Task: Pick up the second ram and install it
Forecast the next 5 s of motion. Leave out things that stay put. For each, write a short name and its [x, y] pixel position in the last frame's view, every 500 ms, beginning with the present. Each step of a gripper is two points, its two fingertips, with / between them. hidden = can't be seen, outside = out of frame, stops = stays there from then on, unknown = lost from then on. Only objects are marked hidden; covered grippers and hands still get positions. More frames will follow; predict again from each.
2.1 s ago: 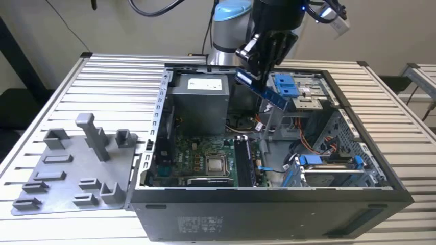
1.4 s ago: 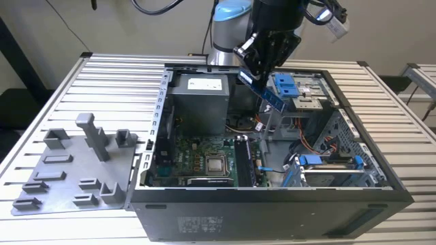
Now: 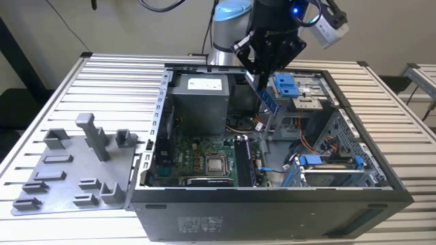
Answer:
RAM stick: [262, 92] [262, 92] [262, 93] [262, 93] [261, 94] [261, 94] [261, 95] [260, 98] [260, 102] [259, 106] [258, 110]
gripper: [260, 85]/[258, 86] [260, 86]/[258, 86] [260, 86]/[258, 86] [261, 86]/[258, 86] [261, 86]/[259, 86] [261, 87]/[259, 86] [261, 88]/[258, 88] [261, 90]/[258, 90] [260, 94]/[258, 94] [260, 98]/[257, 98] [259, 101]/[257, 101]

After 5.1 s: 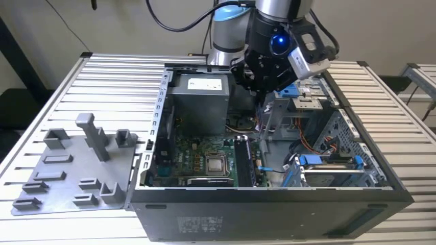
RAM stick: [258, 111] [257, 114] [256, 118] [256, 121] [255, 125] [254, 128] [253, 132] [252, 136] [251, 140] [250, 143] [248, 147]
gripper: [259, 102]/[257, 102] [258, 105]/[256, 105] [257, 109]/[255, 109] [257, 112]/[255, 112] [256, 115]/[254, 115] [254, 118]/[252, 118] [254, 123]/[252, 122] [253, 127]/[251, 127] [252, 131]/[250, 131] [251, 134]/[249, 134] [248, 137]/[246, 137]

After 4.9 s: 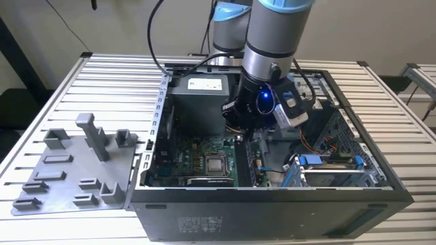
RAM stick: [248, 146] [247, 150] [245, 154] [245, 157] [244, 158] [243, 160] stops
gripper: [249, 137]/[247, 137] [246, 140]/[244, 140] [246, 145]/[244, 145] [245, 149]/[244, 149] [245, 151]/[243, 151] [245, 153]/[243, 153] stops

